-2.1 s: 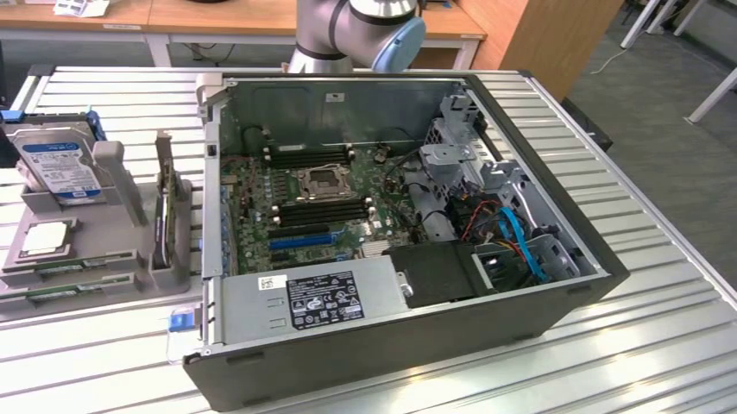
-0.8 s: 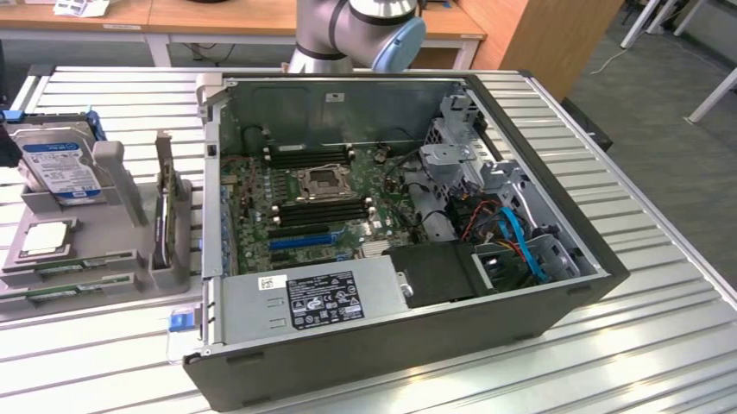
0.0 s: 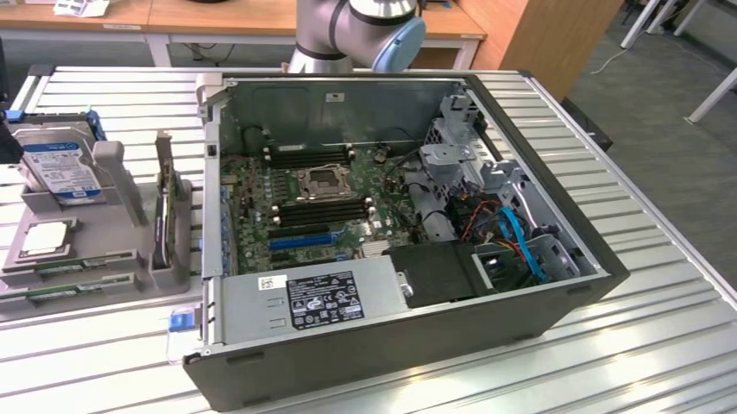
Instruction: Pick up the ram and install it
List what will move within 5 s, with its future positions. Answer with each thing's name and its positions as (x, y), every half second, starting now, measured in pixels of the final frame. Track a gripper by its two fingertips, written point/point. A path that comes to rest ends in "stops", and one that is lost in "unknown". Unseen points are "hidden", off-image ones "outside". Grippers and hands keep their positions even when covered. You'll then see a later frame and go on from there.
gripper: (22, 162)/(22, 162) (22, 162)/(22, 162) (25, 158)/(20, 167) (26, 155)/(18, 169) (26, 156)/(19, 171) (29, 160)/(22, 174) (32, 165)/(25, 179) (35, 170)/(28, 184) (38, 175)/(32, 189) (41, 179)/(35, 193) (44, 183)/(37, 197)

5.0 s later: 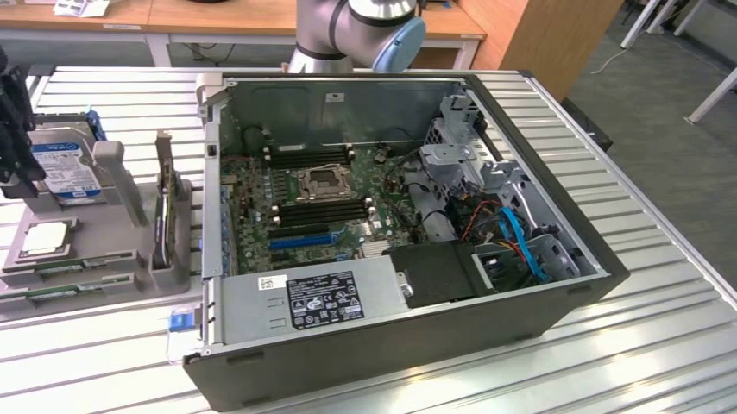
gripper: (44, 183)/(37, 197) (46, 188)/(40, 202) (49, 191)/(43, 205) (51, 195)/(45, 209) (53, 198)/(48, 212) (55, 201)/(50, 215) (57, 204)/(51, 218) (59, 206)/(53, 220) (60, 209)/(55, 223) (62, 212)/(57, 226) (64, 214)/(59, 228)

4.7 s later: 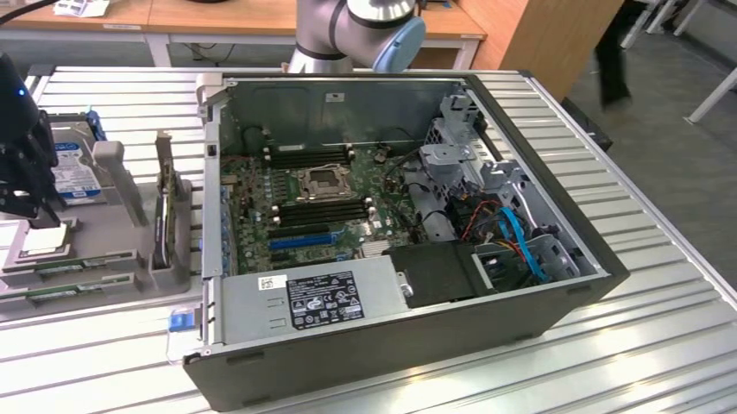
gripper: (63, 213)/(58, 227) (64, 216)/(59, 229) (66, 218)/(61, 232) (68, 221)/(63, 234) (69, 223)/(64, 237) (71, 225)/(66, 239) (72, 228)/(67, 241) (74, 230)/(69, 243) (75, 232)/(70, 246) stops

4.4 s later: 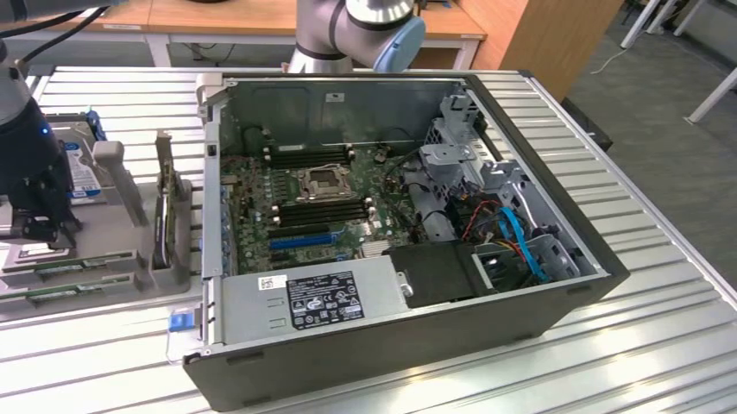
gripper: (76, 234)/(72, 247) (77, 236)/(73, 249) (77, 236)/(73, 249) (77, 237)/(73, 250) (76, 240)/(72, 254) (75, 243)/(71, 257) (74, 247)/(70, 262) (73, 252)/(68, 266) stops

